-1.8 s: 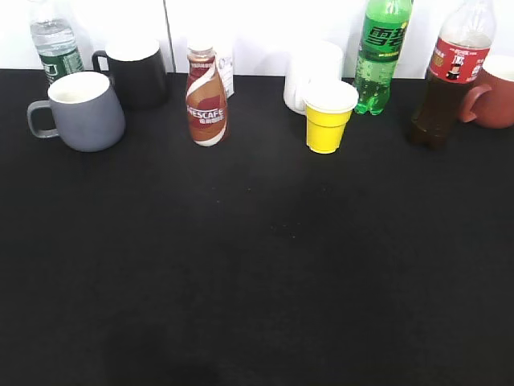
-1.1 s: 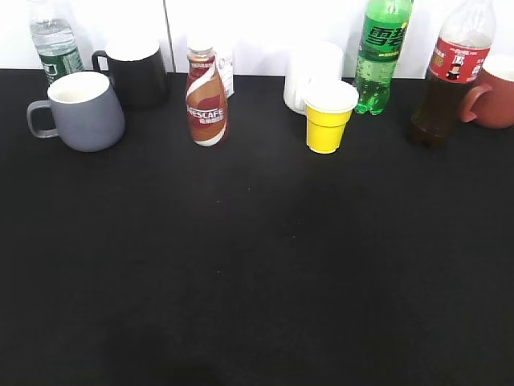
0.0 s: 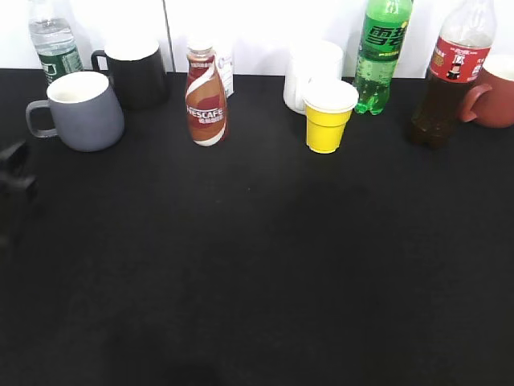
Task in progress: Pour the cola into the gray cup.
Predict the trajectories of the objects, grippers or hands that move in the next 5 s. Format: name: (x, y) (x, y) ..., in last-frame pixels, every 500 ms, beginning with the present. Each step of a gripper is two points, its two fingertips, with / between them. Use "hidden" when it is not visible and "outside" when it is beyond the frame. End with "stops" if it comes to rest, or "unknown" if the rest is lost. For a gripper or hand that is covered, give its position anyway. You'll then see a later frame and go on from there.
gray mug: (82, 112) (82, 112) (81, 111) (78, 108) (69, 78) (41, 37) (23, 17) (28, 24) (30, 28) (31, 31) (47, 47)
cola bottle with red label: (453, 71) (453, 71) (453, 71) (453, 71) (453, 71) (453, 71) (453, 71) (453, 71) (453, 71) (453, 71) (454, 58)
robot's left gripper: outside/(23, 151) (25, 123)/(45, 124) (29, 119)/(48, 120) (29, 101)/(47, 102) (36, 87)/(39, 87) outside outside outside outside outside outside
robot's right gripper: outside outside outside outside outside outside (484, 143)/outside (447, 127)/(490, 123) (446, 106)/(493, 109) (440, 80)/(480, 81) (429, 87)/(467, 86)

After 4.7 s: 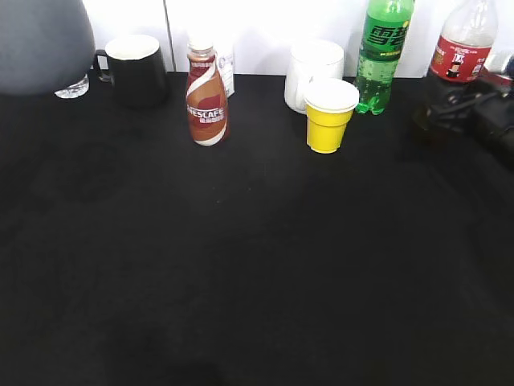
gray mug: (31, 31) (57, 57) (83, 83) (110, 109) (199, 142) (237, 135) (245, 154) (247, 146) (247, 155) (256, 162) (268, 169)
cola bottle with red label: (453, 71) (455, 51) (457, 31) (459, 10) (419, 68) (387, 80) (363, 94) (368, 90) (375, 91) (380, 94) (384, 92)
robot's left gripper: outside outside outside (84, 72)/(86, 74) (223, 86)/(224, 90) (233, 78)/(235, 81) (242, 99)/(243, 102) (241, 96)/(242, 99) (244, 108)/(245, 111) (260, 118)/(261, 121) (273, 119)/(274, 122)
robot's right gripper: (429, 85)/(468, 84) (431, 71)/(469, 70) (409, 88)/(436, 84) (425, 16)/outside (387, 111)/(403, 79) (380, 126)/(393, 90) (365, 133)/(375, 94) (381, 124)/(389, 84) (395, 117)/(399, 77) (397, 116)/(401, 76) (405, 112)/(405, 73)

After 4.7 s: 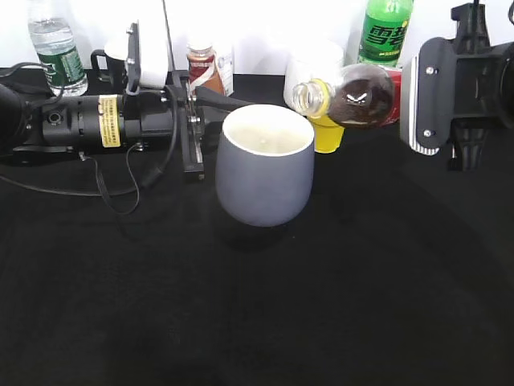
gray mug: (264, 164) (272, 173) (279, 183) (280, 184) (280, 187) (279, 188) (279, 193) (278, 193) (263, 172) (203, 137) (116, 105)
cola bottle with red label: (381, 96) (386, 88) (391, 80) (388, 83) (386, 84) (386, 83) (387, 82) (386, 79) (390, 42) (408, 7) (432, 8)
robot's left gripper: (261, 113)/(262, 116) (277, 121)/(278, 125) (276, 136)/(277, 139) (276, 136)/(277, 139) (276, 138)/(277, 141) (276, 139)/(277, 142) (276, 141)/(277, 144) (276, 147)/(277, 150) (245, 120)/(246, 123) (194, 51)/(195, 54) outside
robot's right gripper: (401, 114)/(402, 75) (408, 111)/(407, 72) (413, 92)/(412, 52) (415, 85)/(411, 48) (415, 84)/(412, 48) (416, 84)/(412, 48) (423, 80)/(418, 44) (420, 82)/(415, 46) (407, 77)/(416, 40) outside outside

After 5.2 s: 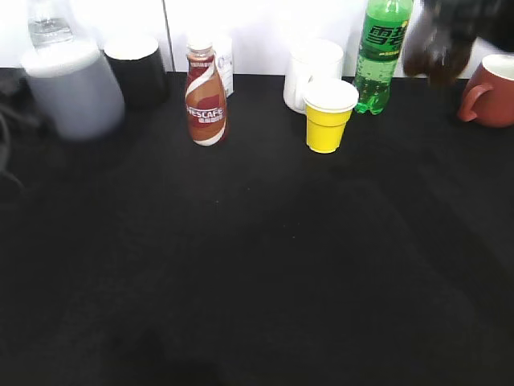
gray mug: (74, 90) (100, 107) (117, 118) stops
cola bottle with red label: (443, 8) (451, 17) (456, 22) (456, 22) (478, 36) (487, 69) (480, 84) (462, 83) (454, 82) stops
robot's left gripper: (25, 78)/(29, 78) (73, 82)/(76, 82) (83, 102)/(86, 103) (72, 102)/(89, 106) (10, 103)/(28, 106) outside outside outside outside outside outside
robot's right gripper: outside (438, 27)/(471, 26) (442, 13)/(476, 12) (442, 12)/(476, 11) (455, 42)/(488, 44) (478, 104)/(509, 106) (456, 110)/(484, 113) (428, 111)/(461, 111) (439, 150)/(486, 150) outside outside

